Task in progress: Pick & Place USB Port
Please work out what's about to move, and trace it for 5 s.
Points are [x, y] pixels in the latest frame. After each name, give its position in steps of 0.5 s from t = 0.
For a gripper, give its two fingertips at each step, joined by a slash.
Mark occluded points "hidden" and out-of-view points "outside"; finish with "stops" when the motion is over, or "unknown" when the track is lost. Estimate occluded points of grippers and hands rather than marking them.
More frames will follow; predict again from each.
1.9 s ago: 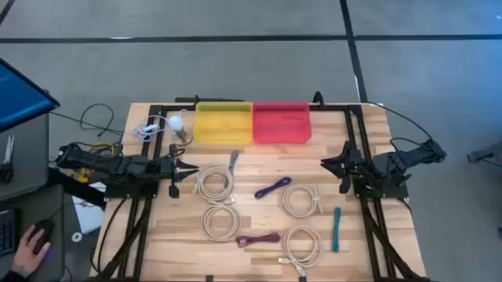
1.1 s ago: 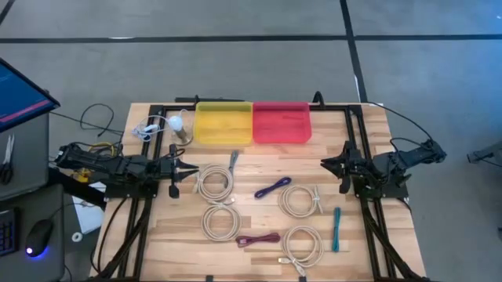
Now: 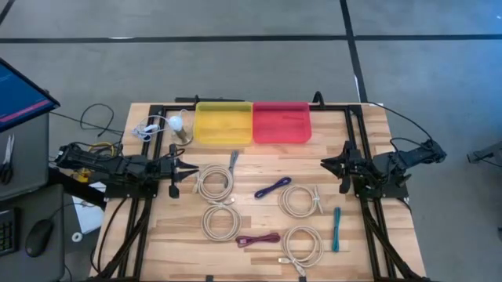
robot's left gripper: [199, 168]/[199, 170] [199, 168]/[199, 170] [199, 168]/[199, 170] [198, 164]/[198, 167] [193, 158]/[193, 160] [199, 154]/[199, 155] [213, 153]/[213, 154] [211, 150]/[211, 150] stops
robot's right gripper: [321, 163]/[322, 160] [321, 163]/[322, 160] [321, 163]/[322, 160] [322, 161]/[323, 158] [326, 155]/[326, 152] [324, 154]/[324, 151] [313, 150]/[314, 147] [289, 147]/[290, 144] [271, 151]/[272, 148] [270, 163]/[270, 160] [272, 183]/[271, 174]

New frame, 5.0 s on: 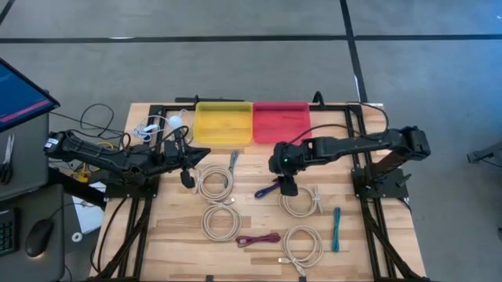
dark purple bundled cable: [273, 187] [272, 187] [271, 187] [272, 181] [275, 166] [277, 150] [283, 136] [286, 120] [284, 115] [281, 120] [280, 122]
robot's right gripper: [272, 183]/[271, 174] [276, 189]/[275, 181] [277, 192]/[276, 186] [274, 190]/[274, 188] [271, 188]/[271, 188] [275, 156]/[275, 156] [292, 139]/[292, 139] [293, 122]/[293, 122] [286, 118]/[286, 118] [283, 125]/[283, 125] [282, 125]/[282, 125]

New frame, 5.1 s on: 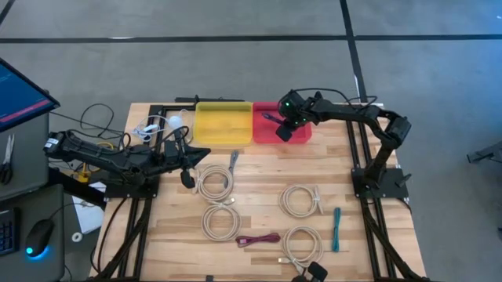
robot's right gripper: [281, 125]/[282, 124] [278, 126]/[279, 124] [268, 133]/[268, 132] [284, 126]/[284, 126] [293, 138]/[293, 138] [292, 156]/[292, 156] [305, 175]/[305, 175] [305, 177]/[305, 177] [304, 186]/[306, 181] [303, 192]/[307, 183] [303, 194]/[306, 185]

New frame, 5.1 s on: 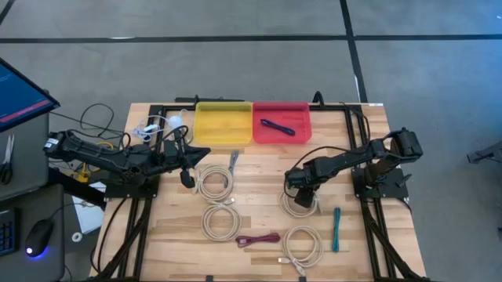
coiled white USB cable: [300, 201] [300, 201] [300, 186] [293, 165] [287, 153] [277, 149] [265, 147] [260, 144] [249, 146] [241, 146] [234, 146]
robot's left gripper: [211, 149]/[211, 150] [211, 149]/[211, 150] [211, 149]/[211, 150] [211, 149]/[211, 150] [211, 149]/[211, 150] [218, 148]/[218, 149] [226, 148]/[225, 153] [231, 150]/[230, 156] stops
robot's right gripper: [303, 194]/[306, 186] [303, 189]/[303, 189] [300, 176]/[301, 175] [298, 150]/[299, 150] [295, 140]/[295, 139] [286, 136]/[286, 136] [274, 135]/[274, 135] [269, 133]/[269, 132] [258, 135]/[259, 134] [240, 134]/[240, 133] [237, 133]/[237, 132]

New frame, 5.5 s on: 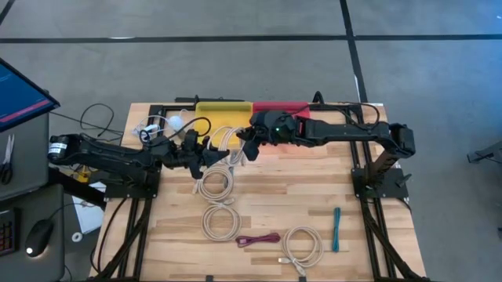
coiled white USB cable: [227, 146] [228, 140] [223, 128] [211, 115] [204, 106] [210, 111] [210, 113] [209, 117] [213, 121] [220, 110] [226, 121]
robot's left gripper: [230, 152]/[230, 152] [230, 148]/[230, 149] [228, 134]/[228, 134] [216, 116]/[216, 116] [214, 112]/[215, 112] [220, 115]/[220, 115] [219, 113]/[220, 114] [218, 113]/[221, 114] [217, 118]/[223, 120] [220, 106]/[224, 109] [223, 111]/[226, 114]
robot's right gripper: [235, 135]/[237, 133] [249, 138]/[252, 131] [280, 123]/[282, 116] [296, 127]/[299, 121] [300, 139]/[304, 135] [303, 142]/[307, 137] stops

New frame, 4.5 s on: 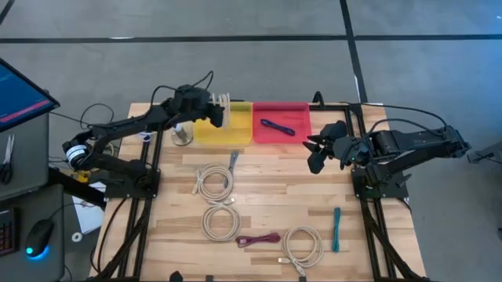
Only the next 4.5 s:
coiled white USB cable: [220, 110] [226, 121] stops
robot's left gripper: [220, 106]/[224, 109] [223, 111]/[226, 114] [239, 112]/[240, 116] [241, 113]/[241, 117] [222, 109]/[222, 115] [226, 113]/[226, 119] stops
robot's right gripper: [303, 142]/[307, 138] [304, 143]/[308, 138] [304, 143]/[308, 138] [306, 144]/[310, 140] [339, 165]/[343, 163] [345, 193]/[353, 190] [345, 222]/[356, 217] [335, 235]/[344, 233] [336, 241]/[344, 239] [335, 243]/[341, 241]

